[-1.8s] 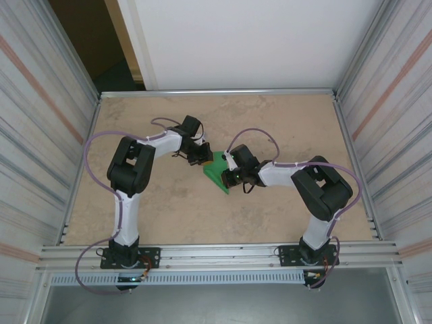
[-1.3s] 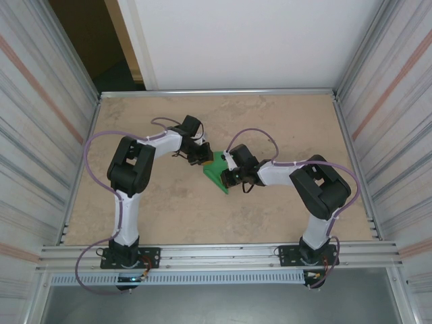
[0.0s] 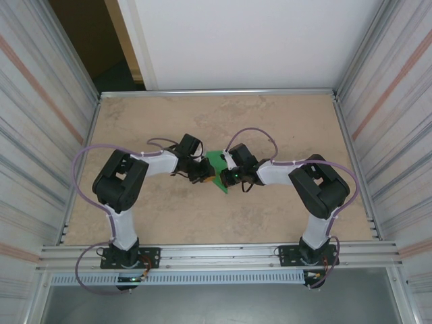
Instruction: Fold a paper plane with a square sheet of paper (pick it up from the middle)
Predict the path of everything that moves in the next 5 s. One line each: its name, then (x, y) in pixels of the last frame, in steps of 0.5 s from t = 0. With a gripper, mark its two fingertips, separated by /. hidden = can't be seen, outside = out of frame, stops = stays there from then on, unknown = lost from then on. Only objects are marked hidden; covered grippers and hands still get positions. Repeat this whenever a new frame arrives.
robot's left gripper: (214, 178)/(215, 177) (212, 178)/(214, 177) (212, 179)/(213, 178) (212, 179)/(213, 178) (212, 179)/(213, 178) (212, 179)/(213, 179) (213, 179)/(214, 179) (213, 179)/(214, 178) (212, 177)/(215, 176) (196, 163)/(198, 162) (191, 166)/(197, 162)
robot's right gripper: (222, 177)/(222, 177) (222, 177)/(222, 177) (225, 168)/(236, 168) (220, 179)/(222, 179) (216, 182)/(216, 182) (217, 184)/(217, 184) (231, 195)/(232, 195) (219, 182)/(220, 182) (221, 186)/(221, 186) (222, 185)/(223, 185) (221, 171)/(226, 172)

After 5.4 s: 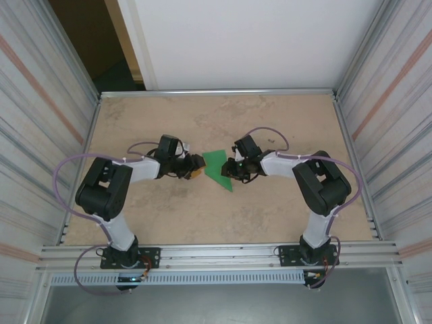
robot's left gripper: (201, 171)/(207, 166) (205, 175)/(210, 171) (206, 174)/(211, 170) (207, 174)/(211, 170) (211, 172)/(214, 169) (211, 169)/(211, 169) (212, 162)/(212, 162) (211, 164)/(211, 164) (210, 164)/(211, 164) (210, 165)/(211, 163) (201, 159)/(206, 154)

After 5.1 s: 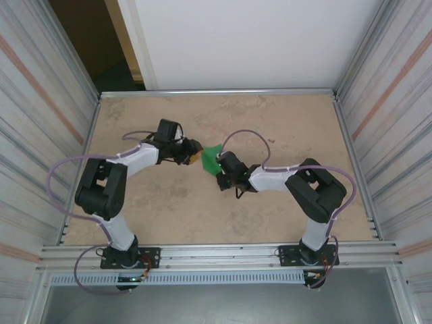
robot's left gripper: (199, 157)/(203, 151) (204, 166)/(207, 163) (212, 169)/(215, 166) (212, 170)/(218, 166) (215, 169)/(221, 165) (214, 169)/(221, 165) (214, 170)/(222, 166) (214, 170)/(222, 166) (214, 171)/(222, 166) (214, 171)/(222, 166) (214, 168)/(224, 162)

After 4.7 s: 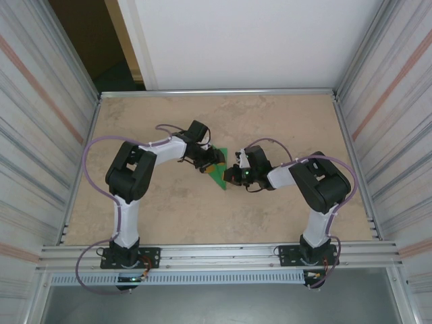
robot's left gripper: (214, 169)/(223, 164) (208, 160)/(217, 154) (216, 161)/(219, 159) (223, 163)/(225, 161) stops
robot's right gripper: (222, 177)/(222, 177) (222, 177)/(223, 177) (224, 177)/(224, 178) (225, 177)/(226, 178) (225, 177)/(226, 178) (224, 177)/(226, 178) (225, 177)/(226, 178) (225, 177)/(226, 178) (228, 180)/(230, 181) (228, 180)/(230, 181) (230, 175)/(232, 176)

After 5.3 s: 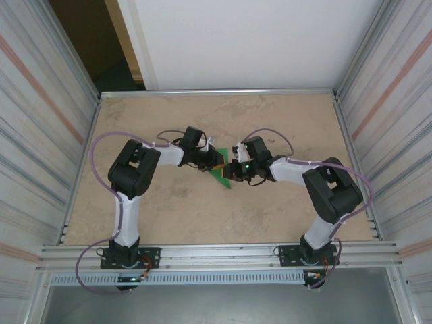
robot's right gripper: (222, 175)/(223, 175) (222, 180)/(223, 180) (223, 181)/(224, 182) (222, 182)/(224, 183) (225, 178)/(226, 178) (223, 180)/(225, 181) (222, 184)/(224, 184) (222, 189)/(224, 189) (231, 184)/(233, 184) (222, 180)/(222, 180) (227, 183)/(227, 183)

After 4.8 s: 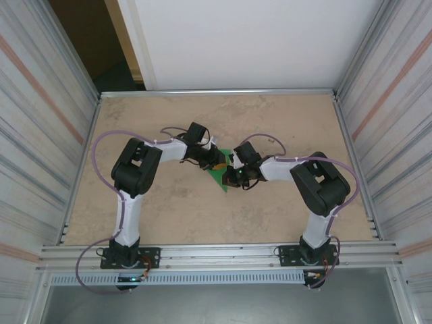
green paper sheet: (220, 167) (224, 172) stops
robot's left gripper: (224, 166)/(226, 164) (223, 162)/(226, 160) (223, 160)/(226, 159) (221, 162)/(224, 160) (221, 162)/(224, 161) (221, 162)/(224, 160) (221, 157)/(225, 155) (226, 169)/(228, 168) (218, 160)/(219, 159) (208, 150)/(211, 149) (224, 166)/(225, 166)
robot's right gripper: (223, 183)/(223, 183) (234, 188)/(234, 188) (235, 190)/(235, 190) (235, 191)/(235, 191) (231, 174)/(231, 174) (228, 178)/(228, 178) stops

